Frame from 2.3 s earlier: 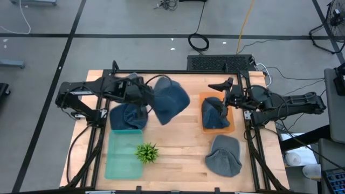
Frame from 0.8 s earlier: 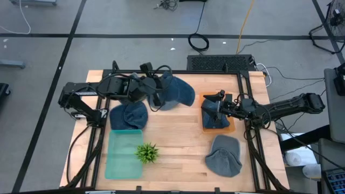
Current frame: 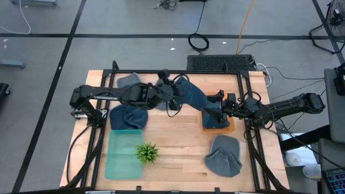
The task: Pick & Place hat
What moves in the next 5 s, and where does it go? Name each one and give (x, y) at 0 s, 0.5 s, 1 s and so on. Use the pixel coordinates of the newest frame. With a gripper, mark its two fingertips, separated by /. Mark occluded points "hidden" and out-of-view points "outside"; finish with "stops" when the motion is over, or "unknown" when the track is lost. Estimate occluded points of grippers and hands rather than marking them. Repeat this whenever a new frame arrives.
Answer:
dark blue cap: (189, 94) (192, 98) (193, 97) (195, 95) (207, 92) (218, 88) (202, 104) (181, 114) (156, 117) (149, 112) (157, 103)
robot's left gripper: (181, 82)/(181, 82) (184, 87)/(184, 87) (184, 86)/(184, 87) (177, 81)/(179, 87) (171, 85)/(172, 98) (174, 88)/(173, 100) (174, 96)/(169, 107) (173, 107)/(166, 119) (172, 108)/(165, 121) (171, 110)/(166, 119) (168, 113)/(167, 114)
robot's right gripper: (204, 107)/(203, 97) (203, 106)/(203, 98) (203, 102)/(203, 101) (209, 100)/(209, 100) (217, 103)/(217, 103) (238, 103)/(238, 103) (226, 115)/(226, 115) (206, 122)/(206, 122) (188, 123)/(188, 123) (181, 118)/(181, 118) (181, 112)/(180, 109)

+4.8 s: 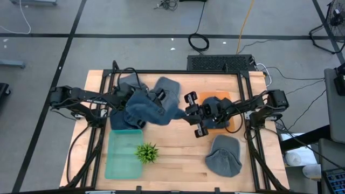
dark blue cap: (151, 109) (167, 94) (177, 96) (177, 102) (175, 105) (171, 102) (166, 101) (162, 99) (157, 103) (152, 114) (153, 120)
robot's left gripper: (168, 114)/(166, 116) (167, 108)/(167, 109) (172, 110)/(172, 110) (167, 112)/(166, 113) (165, 115)/(165, 116) (158, 111)/(158, 111) (153, 108)/(153, 108) (148, 104)/(148, 105) (142, 110)/(142, 110) (136, 120)/(136, 120) (132, 130)/(131, 130)
robot's right gripper: (181, 115)/(181, 114) (195, 114)/(190, 105) (210, 102)/(207, 94) (205, 102)/(204, 89) (199, 100)/(199, 87) (187, 100)/(188, 87) (179, 101)/(180, 87) (176, 101)/(176, 87) (178, 107)/(177, 92) (177, 117)/(174, 110) (176, 122)/(176, 122)

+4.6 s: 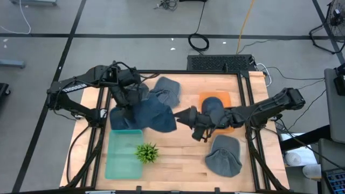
dark blue cap: (151, 116) (153, 121) (155, 124) (158, 125) (161, 121) (175, 115) (198, 110) (202, 101) (212, 96) (216, 95) (215, 96)
robot's left gripper: (134, 123)/(134, 123) (132, 130)/(132, 130) (139, 130)/(139, 130) (142, 132)/(141, 132) (144, 128)/(144, 128) (148, 103)/(147, 106) (145, 85)/(145, 91) (144, 86)/(144, 92) (144, 86)/(145, 91) (143, 87)/(144, 92) (141, 89)/(142, 94)
robot's right gripper: (176, 119)/(174, 114) (175, 123)/(176, 123) (175, 124)/(176, 124) (176, 126)/(176, 126) (176, 118)/(176, 118) (185, 112)/(185, 112) (197, 99)/(197, 99) (209, 82)/(209, 82) (220, 78)/(220, 78) (219, 84)/(220, 84) (222, 84)/(222, 84)

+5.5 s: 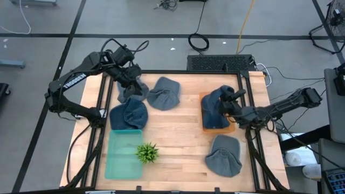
dark blue cap: (217, 101) (219, 108) (219, 113) (218, 116) (219, 120) (220, 122) (220, 124) (219, 124) (218, 124) (217, 121) (216, 119)
robot's left gripper: (141, 90)/(142, 95) (141, 95)/(141, 100) (140, 99)/(140, 104) (140, 100)/(140, 105) (142, 100)/(142, 105) (142, 100)/(142, 105) (143, 102)/(143, 107) stops
robot's right gripper: (219, 90)/(220, 88) (219, 100)/(227, 94) (216, 108)/(221, 102) (211, 114)/(211, 109) (213, 125)/(212, 117) (220, 140)/(218, 131) (219, 139)/(216, 128) (217, 127)/(217, 115) (218, 131)/(216, 120) (221, 136)/(219, 127) (219, 126)/(219, 126)

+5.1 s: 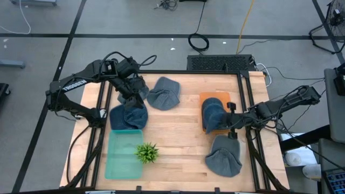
dark blue cap: (216, 119) (214, 115) (213, 112) stops
robot's left gripper: (143, 103)/(143, 108) (143, 103)/(143, 108) (143, 107)/(142, 112) (143, 107)/(142, 112) (142, 109)/(141, 115) (142, 110)/(141, 115) (142, 111)/(141, 117) (142, 113)/(140, 119) stops
robot's right gripper: (218, 122)/(218, 122) (214, 111)/(214, 111) (215, 105)/(215, 105) (216, 114)/(216, 114) (214, 121)/(214, 118) (207, 119)/(207, 108) (207, 124)/(205, 117) (205, 118)/(204, 111) (213, 113)/(213, 108) (205, 112)/(205, 112) (207, 120)/(207, 120)

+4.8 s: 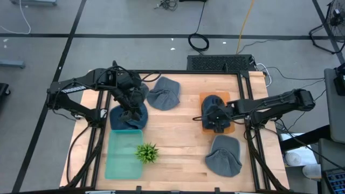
dark blue cap: (129, 115) (129, 115) (129, 115) (129, 115) (129, 115) (129, 115) (129, 116) (129, 116) (129, 117) (132, 109) (134, 106)
robot's left gripper: (141, 114)/(139, 120) (141, 114)/(140, 120) (141, 112)/(140, 118) (135, 102)/(136, 108) (123, 97)/(128, 106) (113, 99)/(120, 108) (116, 101)/(122, 107) (118, 102)/(124, 109) (120, 109)/(123, 114) (125, 103)/(125, 103) (128, 99)/(129, 99)
robot's right gripper: (208, 117)/(208, 117) (208, 120)/(208, 120) (201, 108)/(201, 108) (192, 111)/(193, 100) (187, 113)/(189, 98) (182, 107)/(183, 93) (182, 113)/(181, 99) (182, 114)/(181, 101) (181, 111)/(182, 97) stops

